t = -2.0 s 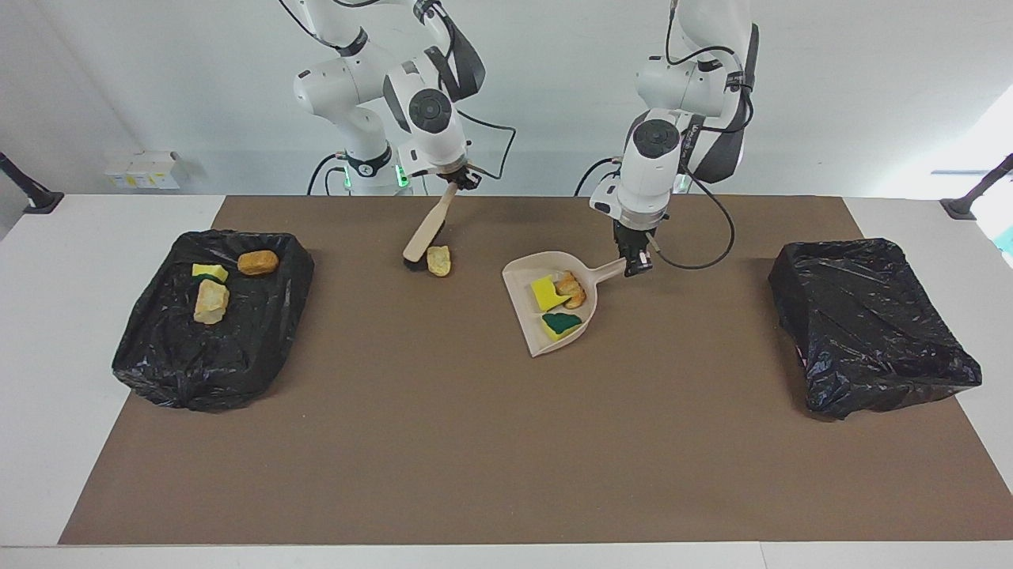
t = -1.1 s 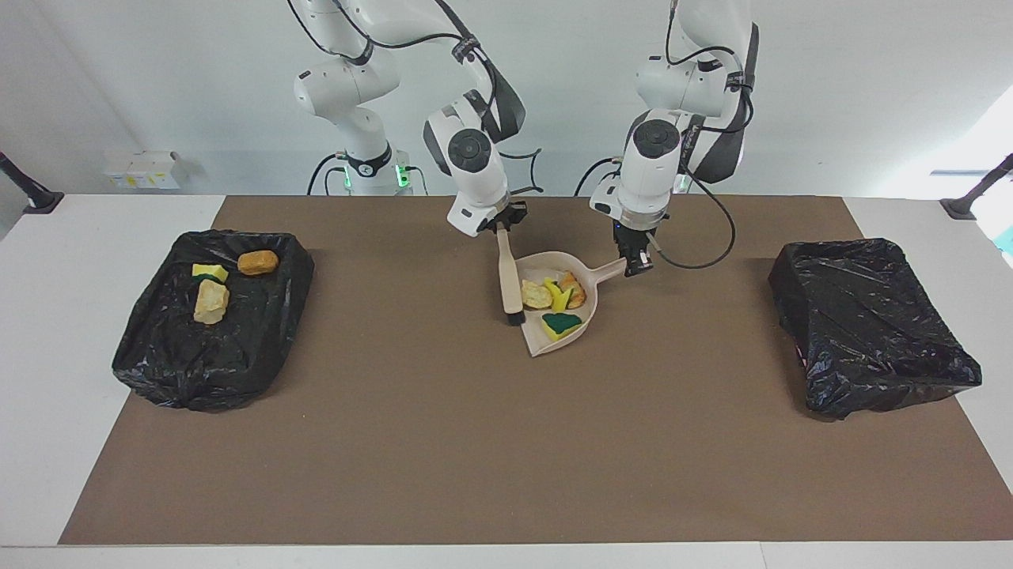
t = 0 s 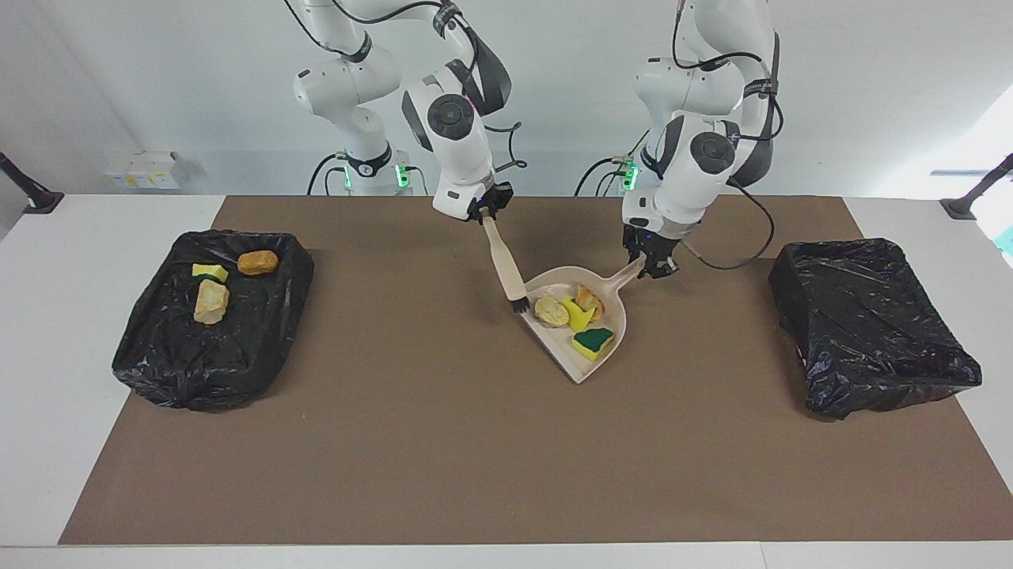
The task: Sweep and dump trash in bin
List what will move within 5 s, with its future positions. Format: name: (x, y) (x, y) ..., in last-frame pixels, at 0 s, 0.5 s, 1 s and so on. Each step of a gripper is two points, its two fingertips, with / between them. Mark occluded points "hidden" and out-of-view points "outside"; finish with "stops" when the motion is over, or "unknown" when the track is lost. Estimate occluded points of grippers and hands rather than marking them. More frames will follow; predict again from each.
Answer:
beige hand brush: (505, 262) (516, 241) (531, 240) (542, 240) stops
beige dustpan: (576, 316) (622, 315) (724, 304) (833, 291) (906, 283) (897, 277) (908, 271) (926, 267) (924, 270) (847, 285) (767, 303)
pale yellow bread piece: (551, 311) (597, 311) (697, 302) (804, 292) (875, 286) (853, 283) (832, 292) (820, 298) (820, 299) (820, 299) hidden
yellow sponge: (576, 315) (626, 312) (728, 301) (836, 290) (906, 282) (882, 282) (854, 286) (837, 288) stops
green and yellow sponge: (592, 341) (648, 340) (753, 329) (864, 315) (937, 303) (920, 304) (916, 302) (923, 300) (916, 301) (831, 313) (747, 328)
orange-brown croissant: (589, 300) (633, 296) (731, 285) (834, 274) (905, 264) (896, 265) (871, 276) (859, 285) (864, 288) hidden (864, 288)
robot's left gripper: (632, 267)/(641, 277) (672, 258)/(684, 268) (755, 240)/(769, 249) (864, 221)/(880, 229) (951, 206)/(968, 213) (969, 208)/(985, 219) (1003, 205)/outside outside outside (934, 208)/(951, 219) (788, 222)/(805, 230)
robot's right gripper: (481, 222)/(492, 218) (496, 199)/(508, 197) (527, 195)/(537, 195) (527, 204)/(545, 203) (511, 190)/(549, 187) (461, 179)/(504, 171) (384, 190)/(433, 177) (293, 204)/(349, 192) (227, 214)/(288, 213) (232, 204)/(292, 205) (244, 200)/(302, 200)

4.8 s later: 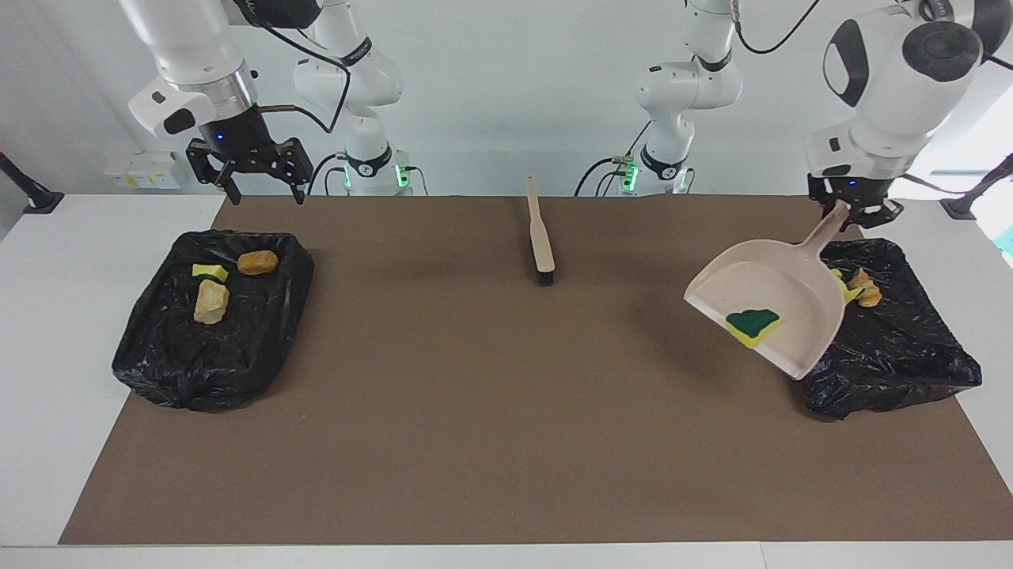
beige dustpan: (771, 300) (761, 308) (869, 288) (911, 263) (928, 274) (935, 261) (935, 241) (845, 247) (713, 275) (615, 314) (554, 349)
green and yellow sponge: (753, 326) (735, 333) (843, 313) (866, 274) (877, 275) (872, 279) (868, 280) hidden (845, 283) stops
robot's left gripper: (832, 217)/(849, 227) (791, 222)/(808, 228) (885, 200)/(902, 206) (977, 171)/(996, 178) outside outside outside (941, 161)/(958, 173) (758, 197)/(773, 206) (649, 233)/(664, 240) (560, 271)/(575, 273)

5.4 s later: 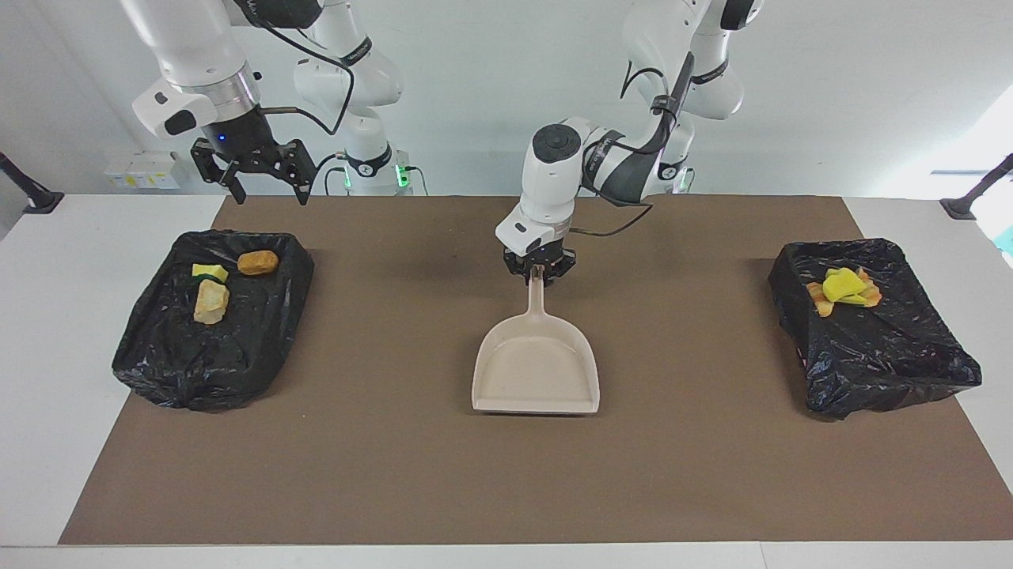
robot's left gripper: (529, 284)/(543, 285) (523, 285)/(537, 287) (521, 289)/(540, 291) (542, 290)/(585, 290) (624, 266)/(669, 259) (694, 248)/(741, 245) (740, 234)/(789, 235) (775, 184)/(829, 184) (787, 163)/(843, 163) (786, 167)/(841, 167) (775, 182)/(830, 184)

